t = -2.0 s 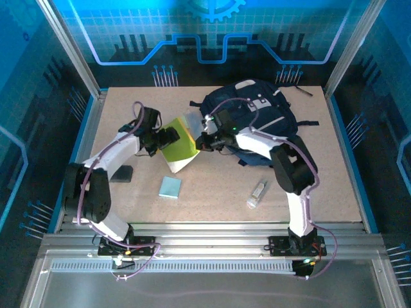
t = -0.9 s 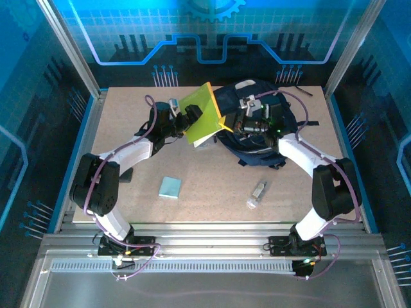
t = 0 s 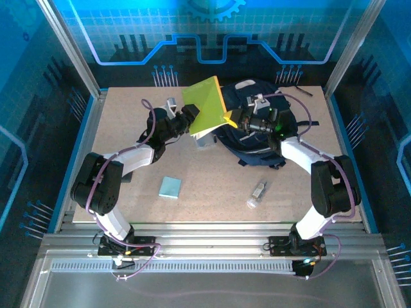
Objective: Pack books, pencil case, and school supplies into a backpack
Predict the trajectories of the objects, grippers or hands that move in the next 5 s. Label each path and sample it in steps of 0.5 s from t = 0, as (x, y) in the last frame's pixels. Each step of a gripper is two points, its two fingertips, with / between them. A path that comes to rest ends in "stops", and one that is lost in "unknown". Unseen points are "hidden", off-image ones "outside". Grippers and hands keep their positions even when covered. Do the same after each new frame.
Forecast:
green notebook with yellow spine: (205, 107) (209, 107) (212, 97) (208, 100) (206, 103) (209, 106) (215, 107) (243, 111) (291, 120) (295, 127) (295, 127)
left gripper: (198, 110)/(193, 124) (198, 108)/(194, 123) (201, 110)/(196, 124) (198, 110)/(195, 119) (197, 112)/(195, 115) (202, 114)/(200, 117) (209, 115)/(207, 119) (225, 118)/(223, 123) (250, 126)/(246, 134) (259, 147)/(254, 148) (253, 146)/(250, 147)
right gripper: (224, 114)/(224, 117) (229, 117)/(229, 120) (229, 105)/(229, 108) (227, 110)/(227, 113) (224, 113)/(226, 120) (221, 113)/(228, 126) (222, 119)/(226, 126) (245, 125)/(247, 129) (290, 132)/(292, 135) (294, 137)/(296, 141) (295, 137)/(297, 141)

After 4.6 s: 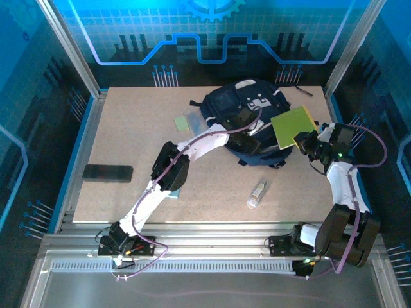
green notebook with yellow spine: (294, 127) (296, 127) (311, 125) (296, 126) (267, 122) (260, 122) hidden hidden hidden hidden hidden
clear plastic ruler pouch: (199, 130) (199, 130) (198, 130) (198, 131) (195, 136) (196, 138) stops
left gripper: (259, 148)/(254, 148) (252, 145)/(249, 147) (247, 132)/(245, 134) (246, 119)/(245, 122) (247, 112)/(246, 115) (249, 113)/(247, 117) (255, 114)/(253, 119) (229, 116)/(220, 129) (213, 123)/(205, 133) (215, 126)/(208, 135) (221, 127)/(218, 131)
right gripper: (294, 137)/(296, 141) (295, 137)/(297, 141) (308, 137)/(310, 141) (295, 138)/(297, 141) (265, 131)/(267, 134) (263, 127)/(268, 139) (280, 127)/(287, 137) (267, 133)/(274, 142) (245, 137)/(253, 146) (226, 149)/(235, 156) (214, 151)/(221, 155)

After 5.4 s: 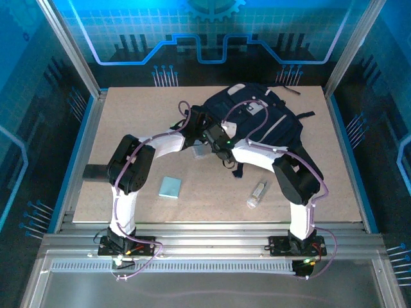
left gripper: (220, 128)/(217, 131) (219, 128)/(216, 131) (220, 127)/(217, 130) (220, 127)/(218, 130) (220, 127)/(218, 130) (219, 127)/(217, 130) (222, 126)/(219, 129) (223, 126)/(221, 129) (222, 125)/(218, 131) (219, 122)/(210, 134) (220, 122)/(210, 136)
right gripper: (213, 145)/(218, 153) (214, 145)/(218, 152) (215, 146)/(219, 152) (216, 147)/(220, 152) (217, 146)/(220, 150) (218, 144)/(221, 149) (222, 144)/(224, 148) (232, 148)/(234, 151) (237, 149)/(239, 153) (232, 145)/(232, 151) (226, 143)/(226, 149)

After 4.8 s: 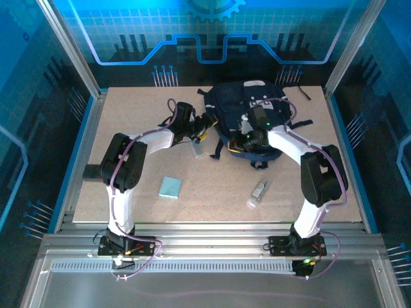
navy blue backpack: (249, 121) (246, 120) (247, 121) (248, 122) (245, 121) (242, 120) (239, 119) (244, 122) (239, 122) (236, 122) (241, 120)
left gripper: (216, 121)/(205, 136) (224, 123)/(216, 137) (223, 128)/(221, 131) (222, 126)/(220, 129) (219, 115)/(209, 126) (215, 119)/(202, 135) (214, 133)/(202, 151) (210, 137)/(207, 142) (206, 134)/(203, 137) (204, 133)/(201, 137) (211, 132)/(208, 135)
right gripper: (229, 143)/(229, 149) (222, 142)/(222, 148) (235, 152)/(234, 156) (258, 155)/(258, 159) (247, 150)/(247, 154) (227, 146)/(227, 151) (216, 146)/(216, 151) (237, 156)/(237, 160) (259, 150)/(259, 154) (265, 143)/(265, 147) (269, 136)/(270, 140)

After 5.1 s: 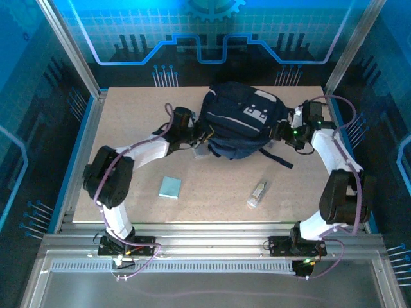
navy blue backpack: (242, 120) (252, 124) (254, 126) (254, 125) (257, 124) (259, 124) (261, 124) (261, 124) (259, 123) (254, 121) (245, 121)
light green sticky note pad: hidden (177, 129) (177, 129) (177, 129) hidden hidden hidden hidden hidden (175, 129) (167, 130)
clear plastic ruler pouch: (199, 139) (199, 139) (199, 139) (198, 139) (196, 139) (196, 139) (196, 139) (196, 139) (196, 138) (194, 137) (185, 138)
left gripper: (213, 132)/(210, 135) (227, 142)/(216, 152) (228, 148)/(219, 157) (225, 149)/(219, 157) (223, 134)/(219, 141) (221, 122)/(217, 130) (220, 117)/(213, 128) (235, 114)/(229, 122) (252, 132)/(247, 138) (258, 141)/(253, 146) (249, 143)/(244, 148)
right gripper: (270, 134)/(272, 139) (268, 127)/(274, 134) (268, 119)/(275, 128) (268, 123)/(275, 131) (265, 132)/(273, 140) (259, 136)/(268, 145) (252, 139)/(259, 148) (274, 143)/(282, 150) (278, 146)/(284, 152) (274, 147)/(278, 153) (261, 150)/(264, 153)

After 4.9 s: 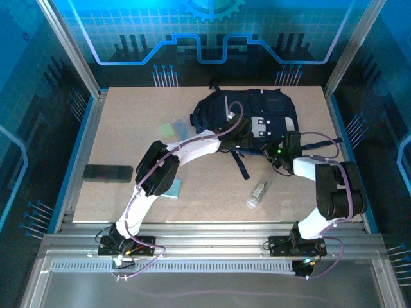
left gripper: (250, 142)/(245, 148) (244, 146)/(241, 149) (232, 139)/(229, 142) (227, 135)/(224, 139) (241, 140)/(237, 147) (236, 144)/(233, 147) (231, 142)/(229, 144) (220, 136)/(218, 139) (216, 135)/(213, 138) (220, 140)/(217, 144) (225, 146)/(222, 149)
right gripper: (261, 150)/(265, 153) (261, 150)/(263, 153) (263, 151)/(265, 154) (263, 151)/(265, 154) (256, 151)/(259, 155) (252, 151)/(254, 155) (253, 152)/(256, 155) (256, 153)/(259, 156) (259, 153)/(261, 156) stops

